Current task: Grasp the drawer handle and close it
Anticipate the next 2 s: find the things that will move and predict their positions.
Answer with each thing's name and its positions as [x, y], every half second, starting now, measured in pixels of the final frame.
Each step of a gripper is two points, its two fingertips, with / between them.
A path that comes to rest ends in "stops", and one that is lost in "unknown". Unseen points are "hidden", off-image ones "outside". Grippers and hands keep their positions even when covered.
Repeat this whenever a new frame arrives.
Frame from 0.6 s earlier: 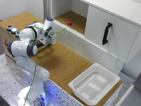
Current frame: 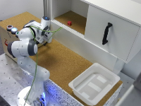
gripper: [43, 40]/[43, 40] [42, 40]/[42, 40] [49, 42]/[48, 41] [53, 43]/[50, 38] [53, 43]/[50, 38]

